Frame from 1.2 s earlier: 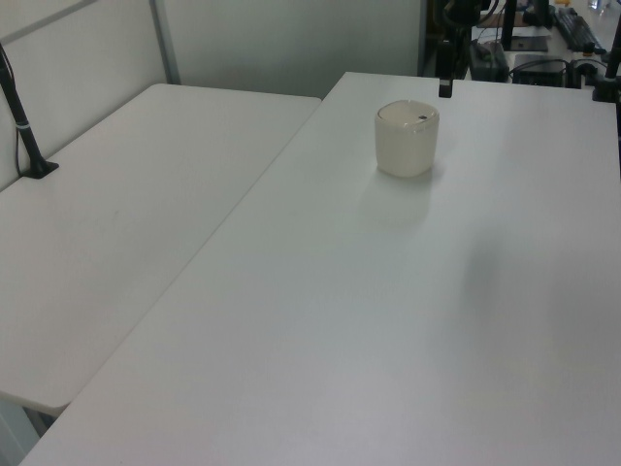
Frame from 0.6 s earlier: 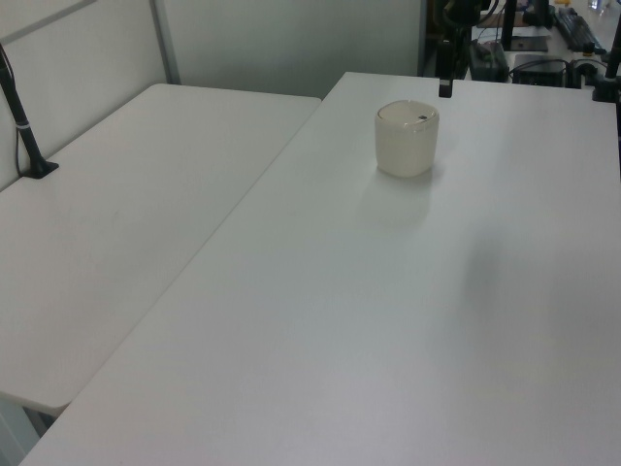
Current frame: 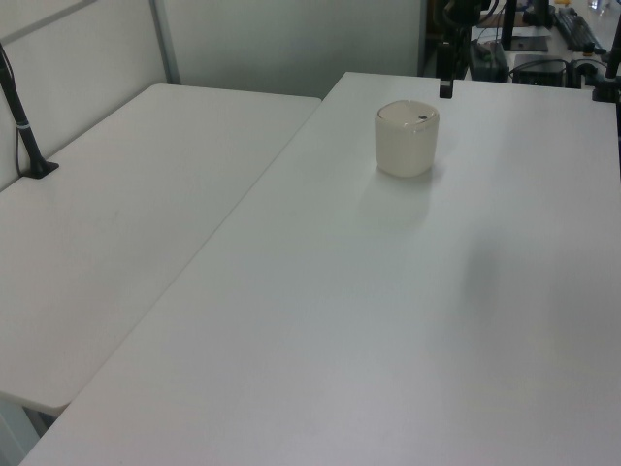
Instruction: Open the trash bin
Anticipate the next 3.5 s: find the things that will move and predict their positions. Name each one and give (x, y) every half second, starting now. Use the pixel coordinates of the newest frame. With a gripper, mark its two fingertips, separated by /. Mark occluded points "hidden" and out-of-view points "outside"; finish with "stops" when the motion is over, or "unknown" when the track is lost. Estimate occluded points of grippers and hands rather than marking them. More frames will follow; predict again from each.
gripper: (456, 77)/(445, 97) (452, 90)/(449, 96) (451, 94)/(449, 97) (441, 96)/(440, 98) (418, 101)/(418, 101) (417, 118)/(417, 118) (417, 101)/(417, 101) (425, 90)/(425, 91)

